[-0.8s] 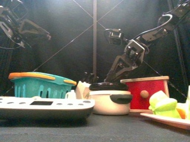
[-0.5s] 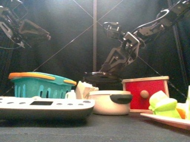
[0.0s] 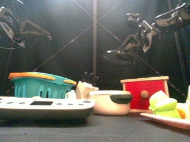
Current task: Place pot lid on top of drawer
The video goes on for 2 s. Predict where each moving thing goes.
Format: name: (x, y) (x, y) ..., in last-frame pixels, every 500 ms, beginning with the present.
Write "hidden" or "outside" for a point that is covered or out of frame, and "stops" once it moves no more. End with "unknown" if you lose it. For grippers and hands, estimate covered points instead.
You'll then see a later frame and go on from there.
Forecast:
black pot lid: (120, 58) (139, 69) (148, 77) (148, 78) (148, 79)
robot's right gripper: (122, 49) (142, 60) (146, 68) stops

